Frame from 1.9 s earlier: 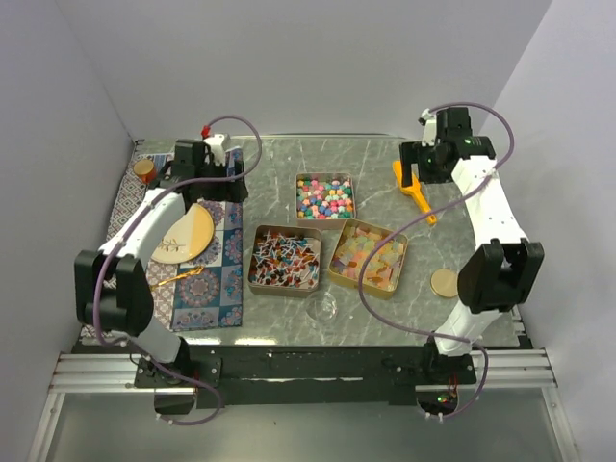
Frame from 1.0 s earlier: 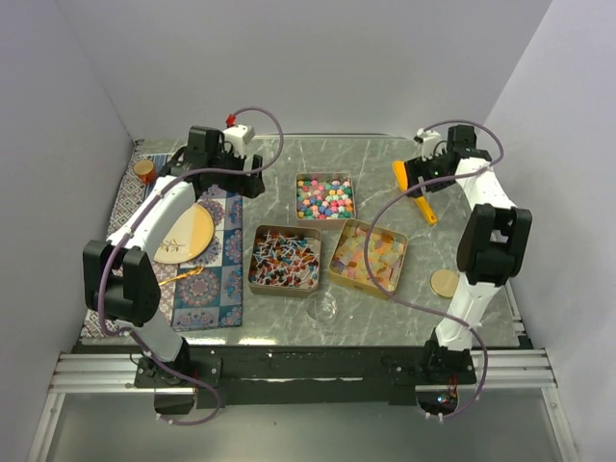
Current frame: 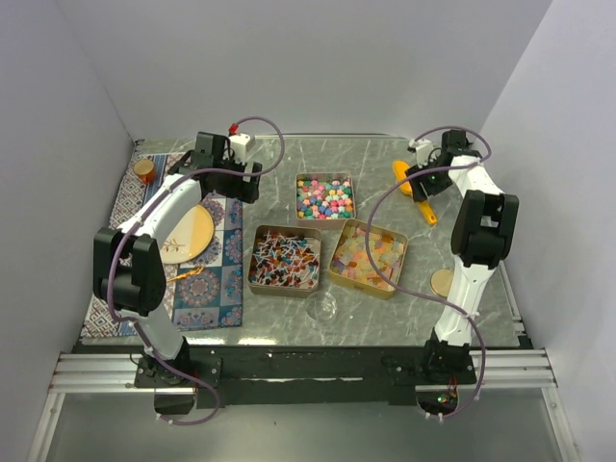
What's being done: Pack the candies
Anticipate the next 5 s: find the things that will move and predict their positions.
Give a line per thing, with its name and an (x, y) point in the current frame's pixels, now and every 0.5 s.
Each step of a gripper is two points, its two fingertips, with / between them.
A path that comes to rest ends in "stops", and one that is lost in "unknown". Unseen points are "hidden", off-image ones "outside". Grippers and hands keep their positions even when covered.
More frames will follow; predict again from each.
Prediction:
yellow plastic scoop: (412, 190) (404, 185) (366, 166) (333, 174) (332, 175) (322, 180) (324, 183) (325, 182) (331, 193) (336, 205) (326, 224)
robot's left gripper: (231, 187)/(258, 196) (232, 180)/(259, 188) (282, 165)/(301, 161) (287, 167)/(302, 163) (281, 167)/(294, 163) (295, 170)/(297, 169) (300, 172)/(300, 172) (300, 172)/(300, 172) (295, 172)/(299, 166) (232, 217)/(234, 216) (234, 234)/(234, 234)
robot's right gripper: (414, 200)/(430, 191) (413, 203)/(419, 199) (356, 179)/(360, 171) (346, 194)/(349, 187) (346, 192)/(349, 184) (333, 194)/(335, 186) (330, 198)/(334, 185) (331, 196)/(334, 187) (339, 193)/(342, 185) (350, 214)/(349, 206) (346, 220)/(343, 213)

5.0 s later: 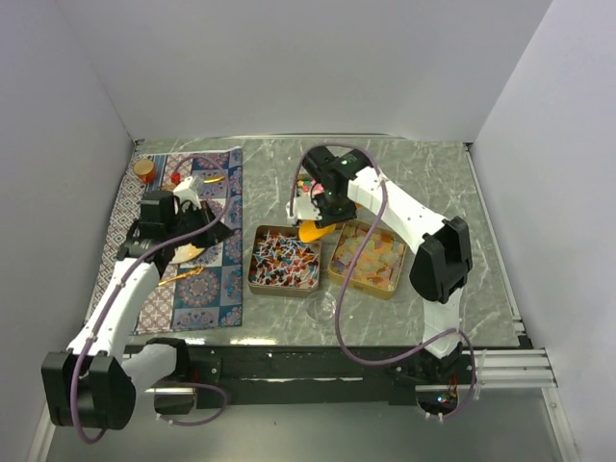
yellow plastic scoop: (326, 224) (321, 230) (310, 243) (302, 247) (293, 234) (286, 227) (277, 228) (277, 222) (279, 213) (305, 218) (311, 240)
robot's left gripper: (233, 233)/(233, 233) (230, 270)/(230, 270) (237, 284)/(237, 284) (241, 284)/(241, 284) (232, 269)/(242, 253) (236, 237)/(245, 223) (244, 234)/(249, 227) (254, 226)/(255, 226) (251, 220)/(251, 220) (203, 208)/(213, 196) (207, 279)/(217, 259)
robot's right gripper: (346, 221)/(343, 213) (343, 204)/(336, 199) (333, 211)/(326, 207) (329, 218)/(324, 213) (323, 210)/(318, 204) (312, 215)/(309, 207) (296, 217)/(293, 209) (298, 225)/(296, 216) (290, 222)/(290, 213) (317, 211)/(314, 202) (332, 219)/(327, 213)

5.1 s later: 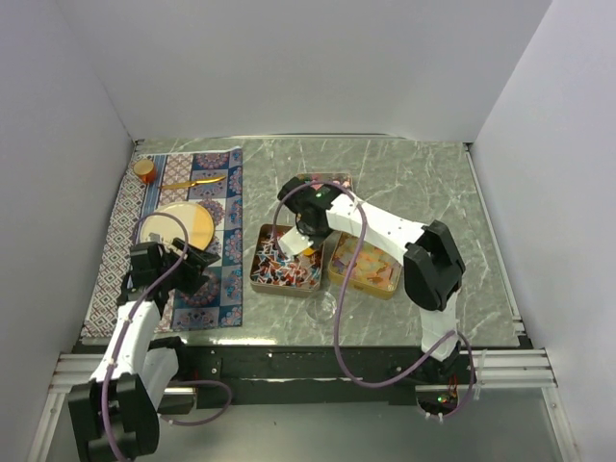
yellow plastic scoop: (311, 245) (298, 250) (290, 259) (286, 266) (285, 268) (287, 270) (286, 272) (296, 252) (306, 233) (319, 229) (349, 276)
tin of lollipops: (288, 260) (288, 259) (285, 260) (279, 264) (276, 267) (282, 268) stops
robot's left gripper: (207, 276)/(217, 257) (207, 274)/(216, 255) (207, 276)/(217, 256) (207, 278)/(217, 258) (228, 268)/(228, 268) (247, 274)/(247, 274) (249, 259)/(249, 259) (242, 240)/(248, 234) (217, 214)/(225, 208) (212, 205)/(223, 201) (190, 212)/(212, 203)
robot's right gripper: (333, 222)/(328, 216) (319, 222)/(314, 216) (310, 239)/(304, 233) (303, 251)/(297, 245) (302, 250)/(297, 244) (302, 253)/(297, 247) (299, 266)/(294, 260) (309, 253)/(305, 246) (323, 231)/(320, 223) (339, 227)/(337, 219) (382, 276)/(378, 267)

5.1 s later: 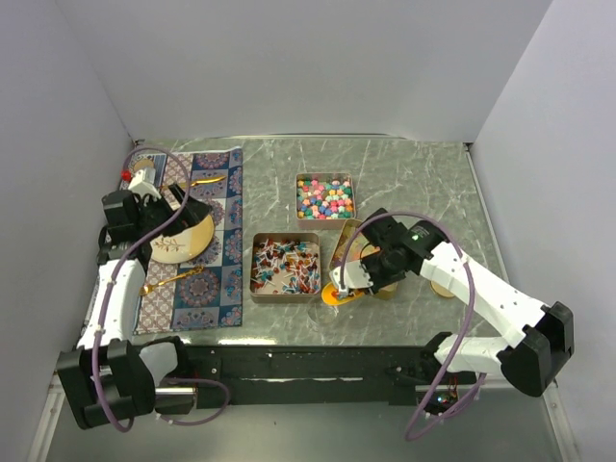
yellow plastic scoop: (356, 287) (354, 285) (351, 284) (346, 275) (320, 252) (295, 231) (298, 221) (323, 231) (312, 239) (300, 248) (287, 259)
robot's left gripper: (189, 217)/(210, 207) (188, 223)/(209, 212) (188, 223)/(208, 213) (204, 225)/(220, 217) (238, 232)/(248, 227) (244, 228)/(255, 219) (246, 220)/(254, 213) (214, 264)/(229, 246) (232, 280)/(232, 280) (236, 285)/(236, 285) (254, 296)/(254, 296)
robot's right gripper: (383, 278)/(379, 270) (379, 278)/(374, 270) (378, 274)/(373, 266) (370, 260)/(366, 251) (327, 238)/(326, 229) (298, 227)/(298, 218) (309, 224)/(309, 215) (344, 222)/(341, 214) (331, 225)/(327, 218) (321, 230)/(316, 223) (314, 239)/(309, 232)

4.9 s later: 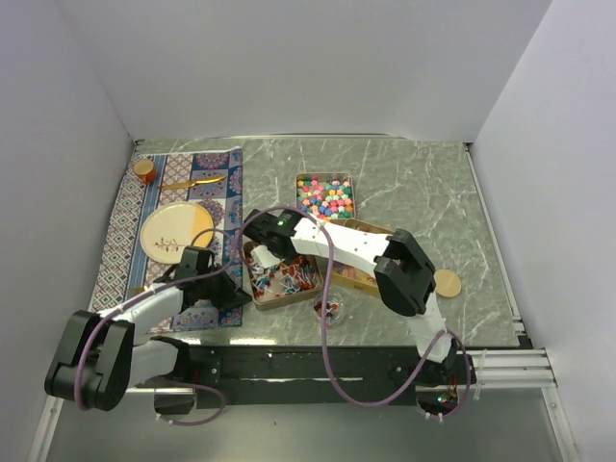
yellow plastic scoop: (287, 256) (290, 266) (296, 278) (290, 285) (284, 286) (280, 280) (276, 245) (309, 250) (345, 294) (337, 278) (316, 247)
tin of lollipops: (282, 270) (287, 276) (292, 278) (291, 282) (285, 287) (286, 284) stops
clear glass jar: (328, 312) (329, 312) (330, 314) (332, 324) (334, 329) stops
robot's left gripper: (250, 297)/(250, 297) (256, 290)/(256, 290) (253, 283)/(253, 283) (257, 255)/(257, 255) (259, 246)/(259, 246) (257, 230)/(257, 230) (231, 225)/(235, 209) (226, 232)/(234, 217) (223, 234)/(233, 218) (220, 234)/(229, 219) (246, 229)/(253, 218)
robot's right gripper: (316, 235)/(311, 228) (309, 244)/(304, 238) (319, 255)/(311, 251) (308, 256)/(300, 252) (303, 263)/(297, 258) (302, 263)/(296, 258) (300, 232)/(296, 225) (338, 245)/(334, 237) (375, 281)/(370, 273) (388, 278)/(381, 271) (353, 249)/(351, 239)

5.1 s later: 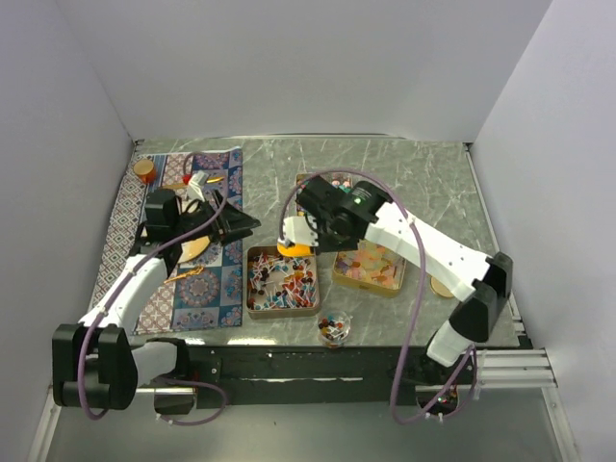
yellow plastic scoop: (313, 243) (298, 226) (295, 228) (297, 223) (303, 222) (335, 229) (396, 249) (396, 250) (392, 255) (385, 254) (381, 253)
tin of lollipops: (283, 281) (283, 281) (283, 281) (283, 281) (283, 281) (283, 281) (283, 281) (286, 281) (293, 280) stops
robot's left gripper: (251, 231)/(259, 222) (260, 232)/(267, 223) (268, 227)/(268, 227) (268, 224)/(268, 224) (270, 222)/(270, 222) (244, 210)/(253, 199) (241, 263)/(241, 263) (246, 285)/(246, 285) (257, 281)/(257, 281) (259, 273)/(259, 273) (260, 272)/(260, 272)
robot's right gripper: (345, 245)/(344, 236) (317, 227)/(317, 217) (315, 238)/(315, 221) (322, 234)/(323, 213) (318, 231)/(318, 223) (371, 230)/(371, 221) (429, 238)/(426, 229) (426, 229)/(422, 221) (419, 235)/(415, 227) (414, 240)/(411, 232) (403, 248)/(400, 240)

